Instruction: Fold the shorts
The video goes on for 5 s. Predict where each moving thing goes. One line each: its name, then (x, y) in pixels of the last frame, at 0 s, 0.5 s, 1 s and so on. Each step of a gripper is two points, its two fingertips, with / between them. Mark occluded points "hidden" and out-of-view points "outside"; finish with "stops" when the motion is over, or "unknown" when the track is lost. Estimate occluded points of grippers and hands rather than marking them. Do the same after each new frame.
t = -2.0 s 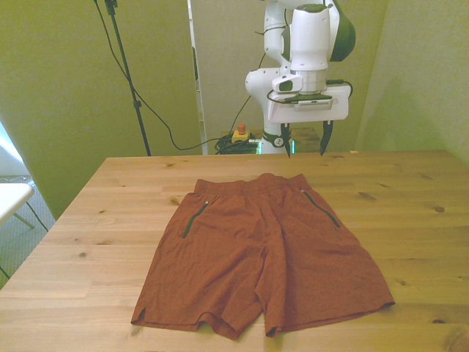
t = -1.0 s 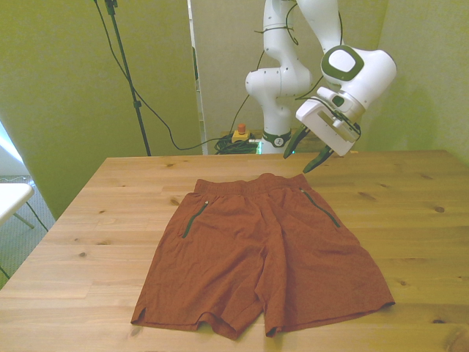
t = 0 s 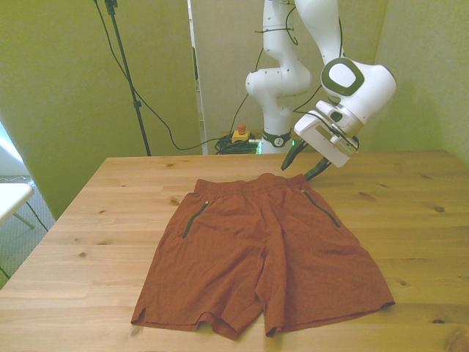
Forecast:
rust-orange shorts: (260, 260) (260, 260) (260, 260) (263, 260) (268, 260) (278, 254) (279, 253) (267, 250) (258, 249) (255, 246) (255, 246)
gripper: (285, 168)/(302, 180) (286, 175)/(299, 184) (293, 181)/(300, 185) (306, 181)/(306, 181) (317, 173)/(317, 173) (320, 157)/(320, 157) (314, 155)/(314, 155) (270, 147)/(270, 147) (248, 165)/(248, 165) (241, 174)/(241, 174) (230, 172)/(240, 172)

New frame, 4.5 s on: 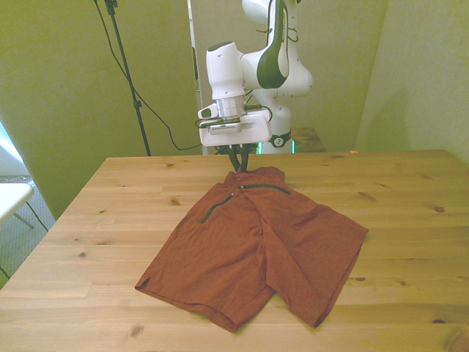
gripper: (241, 174)/(241, 174) (230, 172)/(240, 172) (259, 158)/(282, 166) (334, 186)/(355, 199) (371, 213)/(391, 224) (358, 214)/(377, 226) (338, 216)/(358, 229) (332, 220)/(354, 233) (340, 225)/(355, 233) (348, 230)/(354, 233) (350, 232)/(350, 232)

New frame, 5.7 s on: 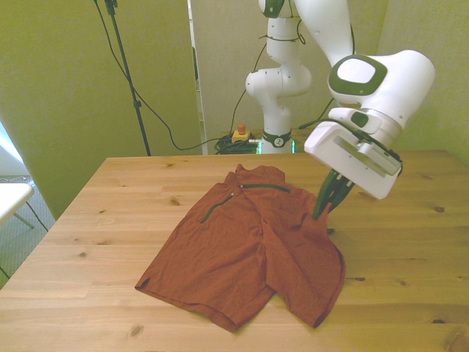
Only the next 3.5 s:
rust-orange shorts: (248, 246) (234, 249) (226, 251) (219, 250) (213, 248) stops
gripper: (312, 215)/(312, 215) (255, 222)/(255, 222) (209, 215)/(209, 215) (164, 205)/(164, 205) (139, 220)/(139, 220) (129, 216)/(142, 227) (116, 197)/(141, 217) (199, 181)/(236, 196)

